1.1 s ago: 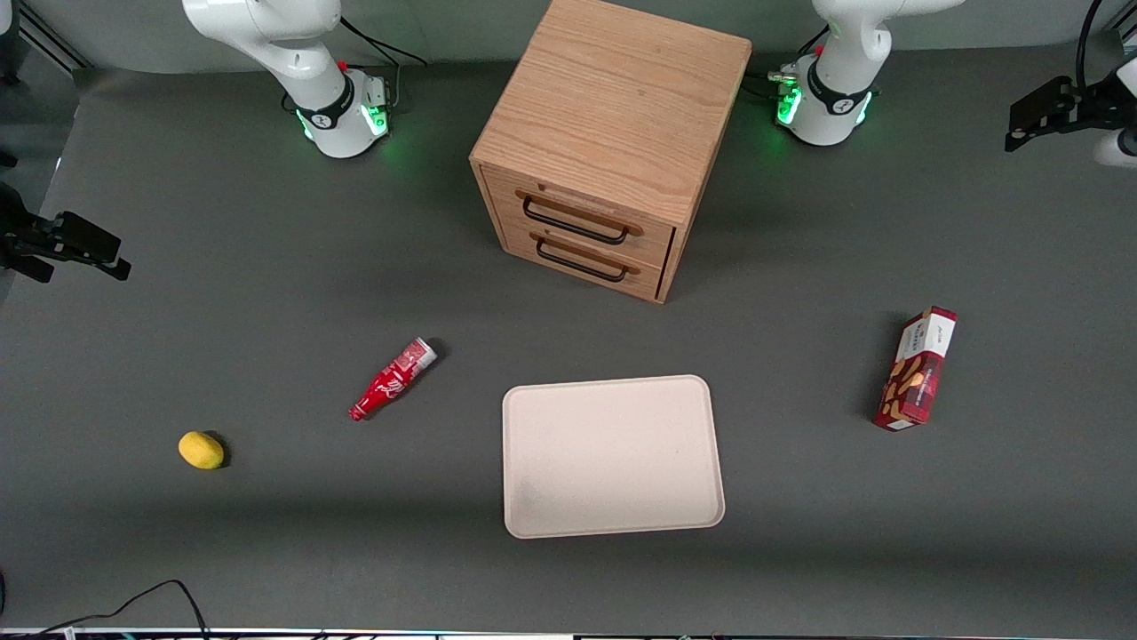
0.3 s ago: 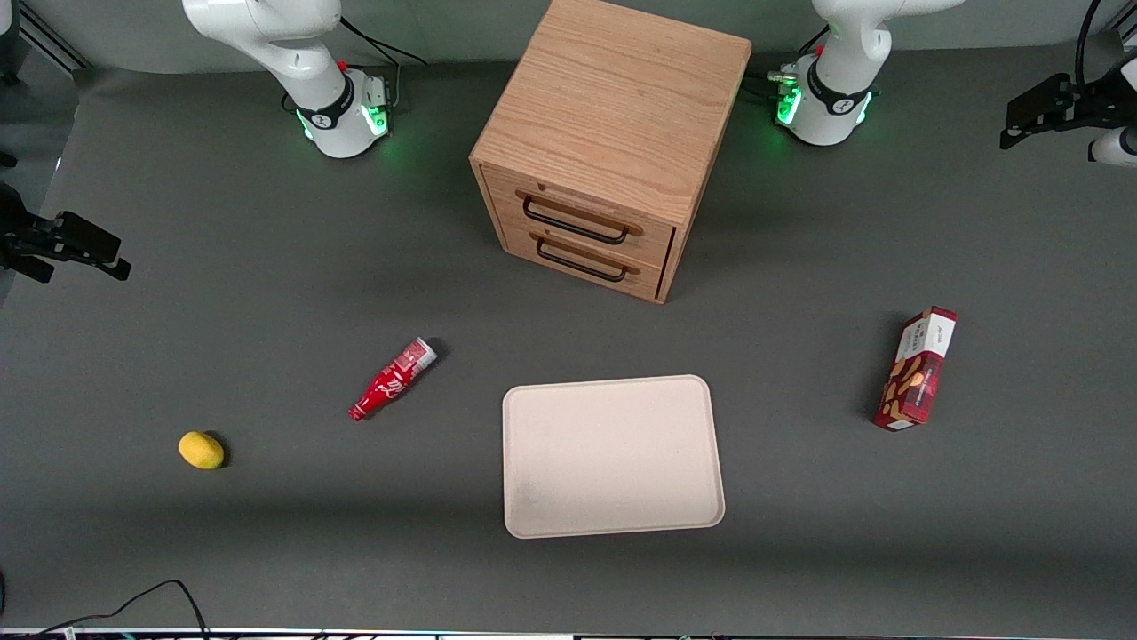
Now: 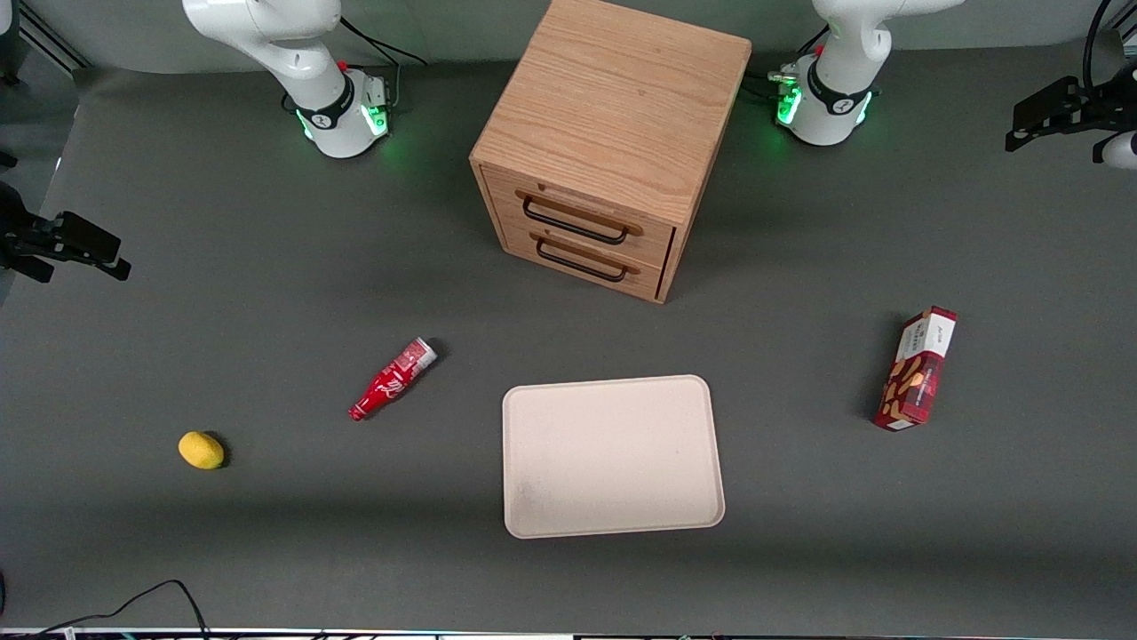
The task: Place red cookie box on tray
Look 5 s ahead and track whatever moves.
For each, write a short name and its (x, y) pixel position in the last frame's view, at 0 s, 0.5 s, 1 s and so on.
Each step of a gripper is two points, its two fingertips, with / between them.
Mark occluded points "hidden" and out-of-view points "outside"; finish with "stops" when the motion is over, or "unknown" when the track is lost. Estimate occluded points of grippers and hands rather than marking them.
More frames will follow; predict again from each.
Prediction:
red cookie box: (915, 368) (915, 368) (915, 368) (915, 368) (915, 368) (916, 370) (930, 370) (978, 328) (879, 302) (758, 375) (726, 411)
gripper: (1008, 146)/(1089, 156) (1054, 172)/outside (1014, 273)/(1076, 304) (939, 323)/(989, 351) (901, 356)/(947, 381) (908, 369)/(921, 375) (921, 370)/(932, 375) (978, 324)/(991, 329) (875, 300)/(890, 301) (743, 379)/(756, 378) (699, 430)/(711, 430)

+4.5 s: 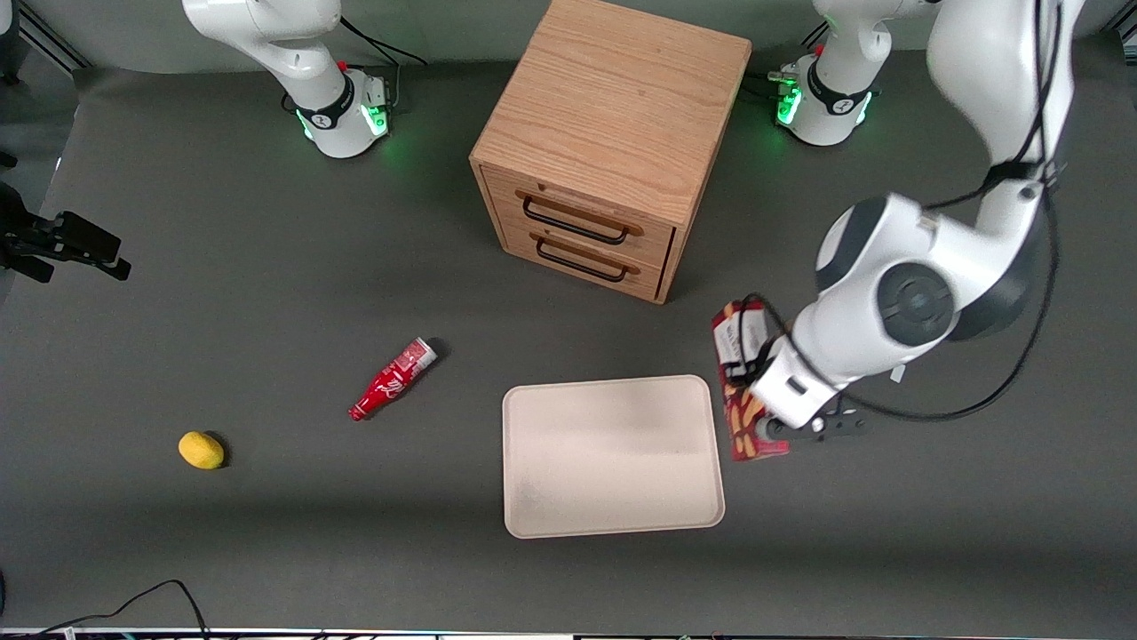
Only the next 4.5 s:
red cookie box: (750, 380) (725, 413) (707, 436) stops
gripper: (738, 385)/(752, 384) (698, 431)/(710, 430) (697, 438)/(709, 438) (684, 441)/(723, 439) (691, 429)/(745, 423) (762, 345)/(828, 331) (957, 207)/(1039, 199) (980, 156)/(1060, 155) (977, 146)/(1054, 145) (995, 151)/(1073, 150)

